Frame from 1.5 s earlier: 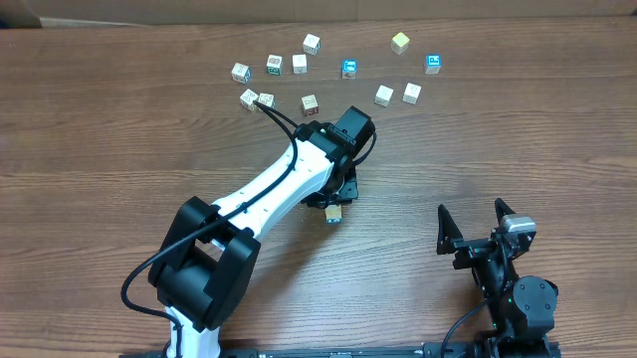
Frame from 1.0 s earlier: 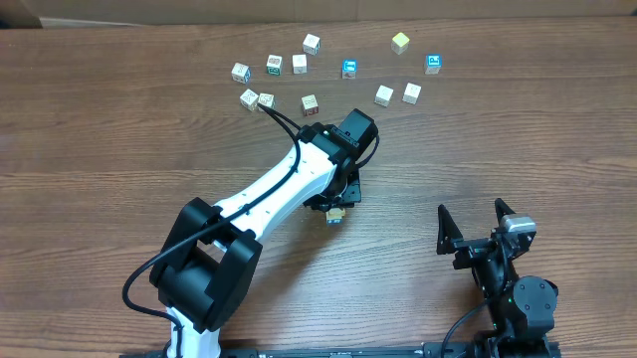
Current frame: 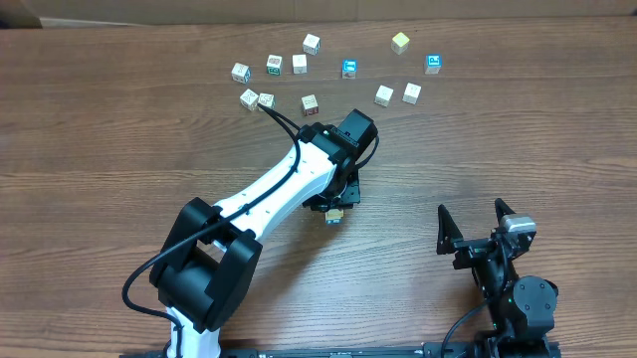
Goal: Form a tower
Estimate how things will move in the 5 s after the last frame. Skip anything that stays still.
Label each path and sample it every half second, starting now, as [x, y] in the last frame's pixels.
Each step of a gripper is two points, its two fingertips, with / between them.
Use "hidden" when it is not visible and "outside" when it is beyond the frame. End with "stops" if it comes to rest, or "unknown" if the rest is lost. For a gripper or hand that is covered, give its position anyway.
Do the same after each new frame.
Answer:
robot's left gripper: [327, 204]/[341, 203] [324, 205]/[343, 204] [296, 174]/[332, 168] [181, 149]/[213, 129] [135, 153]/[172, 121] stops
robot's right gripper: [442, 208]/[492, 201] [442, 208]/[492, 201] [442, 207]/[492, 201] [443, 202]/[492, 191] [459, 146]/[513, 150] [400, 146]/[426, 151] [334, 202]/[376, 202] [319, 207]/[356, 205] [319, 216]/[354, 213] [326, 218]/[347, 216] [326, 221]/[341, 220]

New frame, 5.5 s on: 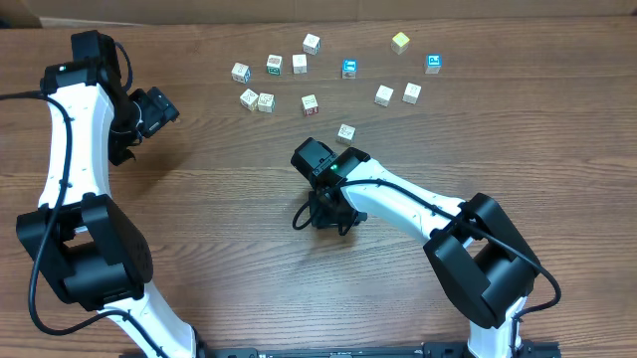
robot's right gripper: [324, 221]/[343, 219] [317, 222]/[351, 218] [314, 168]/[337, 166] [328, 167]/[328, 167] [344, 174]/[345, 175] [339, 186]/[341, 186] [335, 188]/[343, 188] [331, 147]/[365, 152] [347, 97]/[387, 110] [341, 123]/[361, 128] [346, 127]/[355, 130]

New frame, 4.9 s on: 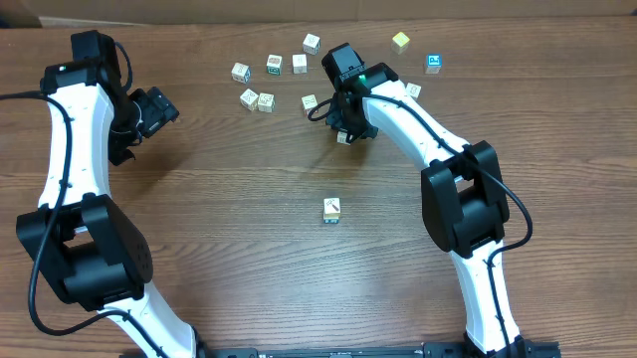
white picture block: [345, 134] [348, 140] [353, 143] [346, 147] [328, 149] [331, 181] [332, 201] stops
robot's right gripper: [344, 125]/[355, 128] [345, 132]/[362, 137] [357, 138]/[365, 140] [345, 144]/[355, 145] [324, 142]/[334, 142] [326, 183]/[336, 182] [329, 193]/[339, 192] stops

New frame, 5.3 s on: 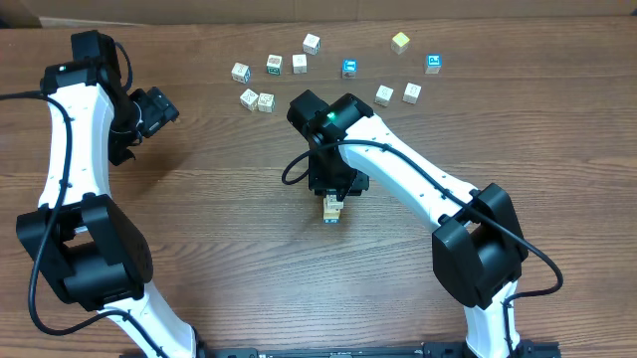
robot's right gripper: [329, 193]/[346, 192] [329, 195]/[350, 194] [330, 197]/[346, 197] [333, 199]/[344, 199] [334, 199]/[344, 199] [336, 201]/[345, 201] [332, 203]/[344, 203] [331, 203]/[344, 203] [330, 203]/[346, 203] [323, 203]/[354, 203] [326, 202]/[346, 200]

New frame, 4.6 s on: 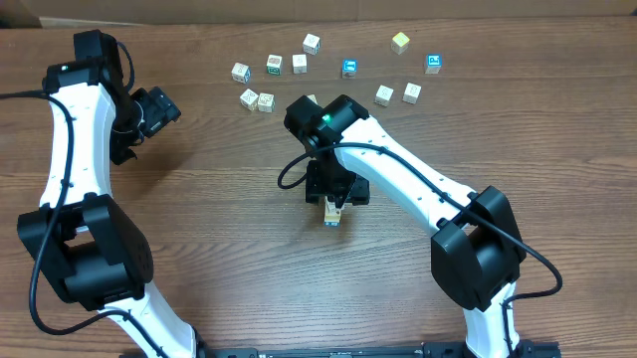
robot's right gripper: [323, 202]/[354, 202] [326, 202]/[346, 200] [330, 205]/[342, 204] [328, 205]/[343, 205] [328, 204]/[342, 204] [327, 203]/[344, 204] [325, 190]/[366, 191] [323, 179]/[374, 190] [315, 198]/[364, 206] [318, 202]/[359, 205] [323, 204]/[358, 207]

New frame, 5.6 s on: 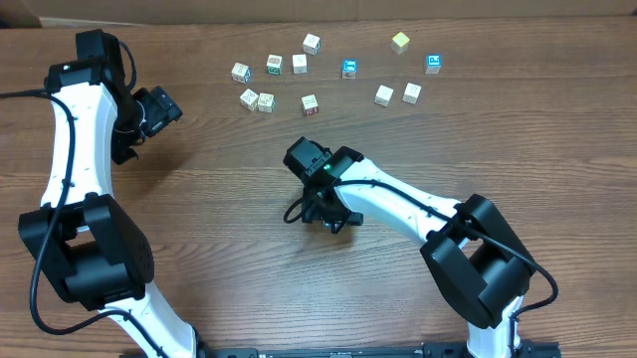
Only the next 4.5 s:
robot's right gripper: [317, 215]/[348, 216] [327, 216]/[341, 216] [324, 216]/[346, 217] [325, 213]/[342, 214] [324, 214]/[345, 215] [325, 212]/[342, 212] [327, 213]/[341, 213] [328, 213]/[341, 213] [323, 214]/[347, 214] [312, 177]/[352, 176]

